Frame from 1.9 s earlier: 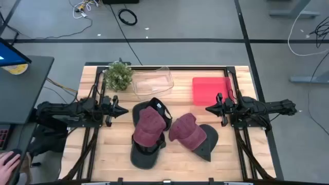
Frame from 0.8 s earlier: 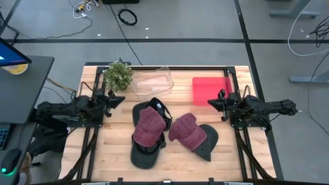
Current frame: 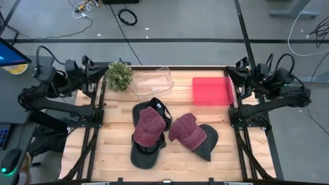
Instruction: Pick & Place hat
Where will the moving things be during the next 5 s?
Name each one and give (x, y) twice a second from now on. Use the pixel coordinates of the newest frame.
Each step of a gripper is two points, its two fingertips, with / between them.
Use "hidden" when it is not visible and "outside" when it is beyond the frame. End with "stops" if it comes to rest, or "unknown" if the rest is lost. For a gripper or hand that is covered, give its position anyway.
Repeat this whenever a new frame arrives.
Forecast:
maroon cap: (188, 132) (188, 132) (188, 132) (188, 132) (188, 132) (183, 120) (178, 109) (174, 97) (208, 78) (218, 81) (213, 86)
robot's left gripper: (110, 67)/(110, 67) (122, 73)/(123, 76) (130, 76)/(131, 83) (130, 79)/(132, 87) stops
robot's right gripper: (224, 69)/(224, 68) (200, 81)/(202, 73) (189, 107)/(188, 99) (183, 121)/(181, 114) (185, 124)/(182, 117) (187, 123)/(186, 121) (185, 117)/(185, 117) (188, 90)/(188, 90) (216, 73)/(216, 73) (222, 77)/(222, 77) (217, 82)/(217, 82)

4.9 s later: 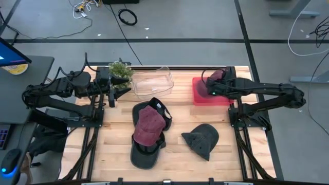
robot's left gripper: (130, 81)/(132, 89) (130, 81)/(132, 89) (130, 81)/(132, 89) (130, 80)/(132, 88) (130, 80)/(132, 88) (130, 81)/(132, 89) (129, 80)/(132, 88) (129, 80)/(132, 88) (130, 82)/(132, 91) (130, 88)/(131, 96) (141, 110)/(143, 117)
robot's right gripper: (217, 81)/(217, 81) (219, 87)/(219, 87) (221, 89)/(221, 89) (216, 86)/(216, 86) (225, 90)/(225, 90) (221, 88)/(226, 88) (185, 88)/(190, 83) (156, 103)/(159, 95) (154, 113)/(158, 106) (160, 114)/(163, 107) (181, 93)/(185, 86)

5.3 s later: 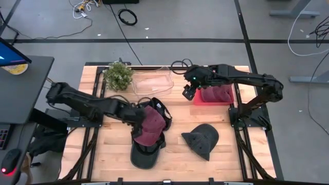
maroon cap: (149, 126) (149, 126) (149, 128) (148, 129) (149, 128) (155, 119) (161, 104) (166, 98) (169, 97) (176, 93) (188, 89)
robot's left gripper: (141, 120)/(143, 128) (145, 122)/(147, 130) (148, 119)/(153, 124) (147, 123)/(153, 127) (150, 128)/(150, 128) (159, 116)/(159, 116) (163, 102)/(163, 102) (168, 99)/(168, 99) (170, 98)/(170, 99) (170, 97)/(171, 99) (169, 96)/(171, 102)
robot's right gripper: (184, 88)/(189, 81) (186, 96)/(190, 89) (186, 98)/(189, 92) (186, 98)/(189, 92) (185, 96)/(188, 90) (185, 99)/(188, 94) (186, 92)/(187, 89) (181, 96)/(180, 94) (176, 94)/(175, 94) (178, 90)/(178, 90) (196, 78)/(196, 78)

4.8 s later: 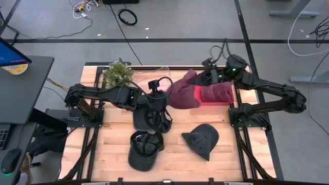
maroon cap: (183, 92) (196, 85) (207, 79) (210, 83) (213, 87) (212, 88) (211, 88) (212, 89) stops
robot's left gripper: (170, 97)/(171, 102) (170, 96)/(171, 102) (171, 97)/(173, 103) (171, 97)/(173, 103) (171, 97)/(173, 102) (171, 97)/(173, 103) (171, 97)/(173, 103) (171, 97)/(173, 103) (171, 96)/(173, 102) (171, 96)/(173, 102) (154, 100)/(155, 106)
robot's right gripper: (188, 82)/(188, 82) (206, 76)/(206, 76) (207, 75)/(207, 75) (213, 76)/(213, 76) (212, 77)/(212, 77) (207, 79)/(207, 79) (208, 83)/(208, 83) (218, 85)/(218, 85) (221, 85)/(222, 85) (218, 81)/(226, 80) (219, 82)/(223, 81)

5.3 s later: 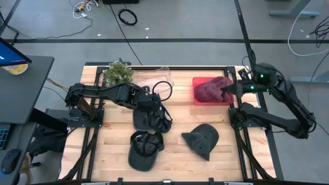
dark grey cap: (202, 141) (202, 141) (202, 141) (202, 141) (202, 141) (202, 141) (202, 141) (202, 142) (199, 146) (198, 147) (195, 148)
robot's left gripper: (154, 106)/(155, 111) (158, 105)/(161, 110) (163, 102)/(166, 107) (160, 112)/(162, 118) (152, 129)/(152, 135) (148, 135)/(149, 142) (150, 131)/(151, 137) (154, 126)/(155, 132) (154, 125)/(155, 131) (154, 123)/(156, 129) (155, 122)/(156, 128)
robot's right gripper: (219, 89)/(219, 89) (215, 108)/(215, 107) (209, 132)/(209, 132) (201, 139)/(201, 139) (208, 145)/(208, 143) (219, 129)/(221, 126) (218, 128)/(220, 125) (214, 131)/(219, 124) (209, 139)/(213, 133) (208, 140)/(210, 135) (208, 139)/(208, 139)

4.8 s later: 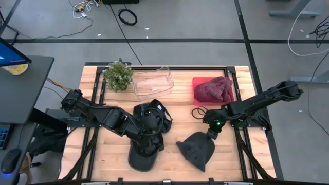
dark grey cap: (197, 150) (192, 145) (185, 124) (184, 105) (184, 98) (184, 95) (182, 93) (181, 93) (178, 94) (166, 87) (168, 76)
robot's left gripper: (155, 122)/(156, 128) (155, 122)/(156, 128) (154, 121)/(155, 127) (156, 102)/(159, 105) (163, 97)/(168, 101) (170, 95)/(173, 101) (175, 102)/(175, 108) (175, 102)/(175, 103) (174, 91)/(174, 92) (173, 79)/(173, 79) (166, 61)/(166, 61)
robot's right gripper: (209, 139)/(209, 138) (205, 137)/(205, 137) (205, 119)/(205, 119) (206, 106)/(206, 106) (208, 103)/(208, 103) (209, 101)/(209, 101) (204, 98)/(204, 98) (206, 101)/(205, 100) (207, 99)/(203, 93) (210, 95)/(208, 89) (205, 95)/(204, 89)

